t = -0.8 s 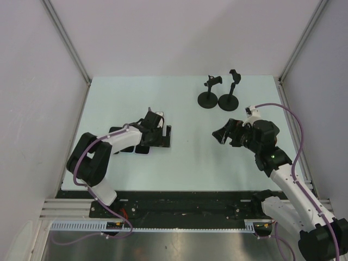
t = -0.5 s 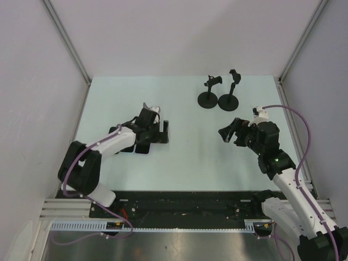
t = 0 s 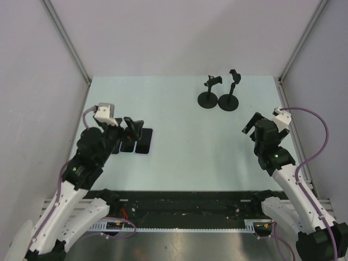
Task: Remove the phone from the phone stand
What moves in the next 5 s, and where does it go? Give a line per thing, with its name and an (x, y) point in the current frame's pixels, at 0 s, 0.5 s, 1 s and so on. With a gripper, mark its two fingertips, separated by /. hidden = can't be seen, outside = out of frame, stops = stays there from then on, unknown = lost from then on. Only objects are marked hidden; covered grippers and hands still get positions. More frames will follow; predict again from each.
phone stand with round wooden base: hidden hidden hidden hidden (260, 120) (250, 101) stops
robot's left gripper: (123, 118)/(143, 120) (103, 130)/(124, 129) (99, 130)/(121, 128) (101, 130)/(122, 129) (102, 130)/(124, 129) (104, 130)/(125, 129) (101, 130)/(122, 128) (94, 131)/(115, 128) (74, 137)/(96, 131) (58, 140)/(81, 133) (60, 138)/(83, 130)
robot's right gripper: (251, 124)/(269, 134) (270, 121)/(285, 135) (270, 121)/(283, 135) (270, 123)/(280, 132) (261, 112)/(273, 118) (245, 94)/(257, 93) (241, 93)/(256, 91) (260, 70)/(282, 71) (288, 81)/(311, 91) (281, 96)/(307, 103) (280, 102)/(306, 107)

